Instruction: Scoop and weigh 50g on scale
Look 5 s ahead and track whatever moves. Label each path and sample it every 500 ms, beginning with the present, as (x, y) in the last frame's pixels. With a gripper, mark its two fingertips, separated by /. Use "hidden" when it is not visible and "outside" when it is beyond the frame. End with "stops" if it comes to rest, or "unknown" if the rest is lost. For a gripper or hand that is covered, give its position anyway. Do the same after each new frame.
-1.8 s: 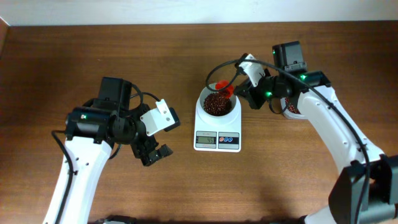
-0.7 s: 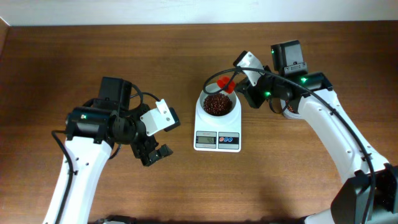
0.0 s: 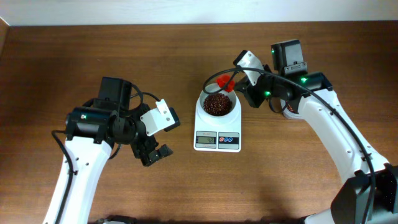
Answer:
red measuring scoop: (233, 85) (229, 90) (254, 93) (279, 96) (297, 100) (312, 99) (311, 95) (289, 90) (243, 84) (233, 87) (234, 87)
robot's right gripper: (234, 87)/(234, 87) (231, 92)/(232, 92) (231, 94)/(232, 93) (302, 87)/(302, 87) (296, 102)/(296, 102) (311, 101)/(311, 101) (311, 97)/(312, 97) (295, 88)/(295, 88) (241, 87)/(241, 87) (234, 88)/(234, 88) (231, 89)/(231, 89)

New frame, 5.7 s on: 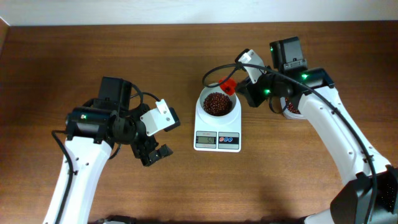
red measuring scoop: (235, 88) hidden hidden hidden (292, 151) (304, 151) stops
robot's right gripper: (236, 88)/(236, 88) (271, 83)/(271, 83) (326, 100)/(327, 100) (367, 94)/(368, 94) (294, 150)/(294, 151) (310, 151)/(315, 158) (312, 152)/(325, 174) (342, 121)/(349, 150) (352, 112)/(360, 141) (311, 76)/(336, 91) (302, 94)/(334, 102)

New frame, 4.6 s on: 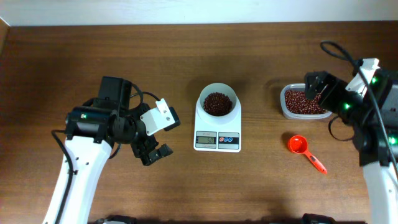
robot's right gripper: (307, 76)/(334, 89) (304, 95)/(337, 104) (307, 126)/(340, 133) (307, 144)/(339, 150) (303, 136)/(333, 142) (306, 131)/(336, 138) (307, 127)/(338, 133) (295, 130)/(325, 133) (290, 133)/(320, 135) (285, 135)/(316, 135) (282, 136)/(314, 134)

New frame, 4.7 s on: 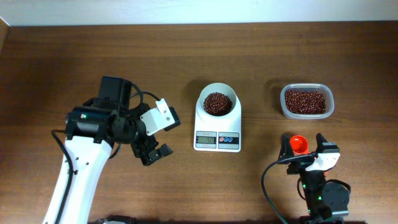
robot's left gripper: (158, 122)/(172, 151) (158, 122)/(172, 151) (158, 122)/(172, 151) (158, 122)/(172, 151) (158, 122)/(172, 151) (154, 145)/(168, 173) (136, 195)/outside (136, 209)/outside outside (137, 151)/(167, 175) (126, 133)/(159, 142)

